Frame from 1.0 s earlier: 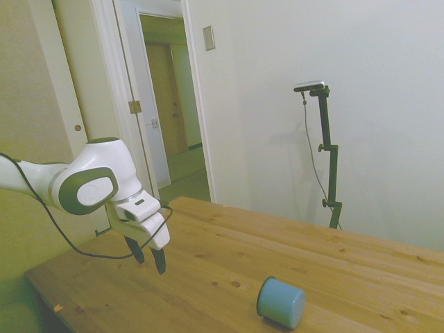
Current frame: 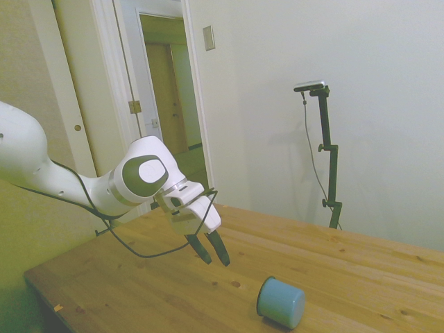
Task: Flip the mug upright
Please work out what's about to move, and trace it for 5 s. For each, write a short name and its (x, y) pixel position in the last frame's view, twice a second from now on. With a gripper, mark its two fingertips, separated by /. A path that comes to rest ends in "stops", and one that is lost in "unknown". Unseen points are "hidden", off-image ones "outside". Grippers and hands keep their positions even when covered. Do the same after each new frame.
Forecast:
blue mug: (280, 302) (280, 302) (280, 302) (280, 302) (280, 302) (280, 302) (280, 302) (282, 301) (289, 296) (277, 271) (225, 249)
gripper: (226, 262)/(210, 260) (246, 268)/(232, 272) (253, 271)/(242, 278) (269, 279)/(258, 286) (283, 284)/(272, 293) (291, 284)/(280, 294) (290, 287)/(281, 295) (289, 290)/(283, 295) (287, 292)/(287, 293) (277, 272)/(277, 272) (233, 247)/(233, 247)

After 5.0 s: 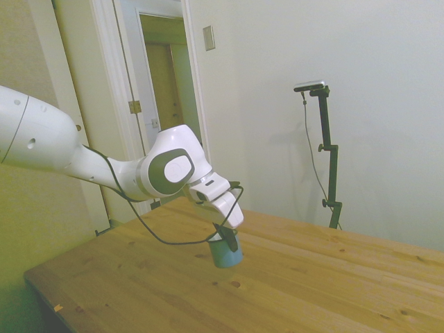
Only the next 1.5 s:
blue mug: (225, 249) (217, 247) (209, 245) (203, 243)
gripper: (233, 247)/(233, 247) (216, 241)/(216, 241) (212, 244)/(212, 244) (212, 245)/(211, 245)

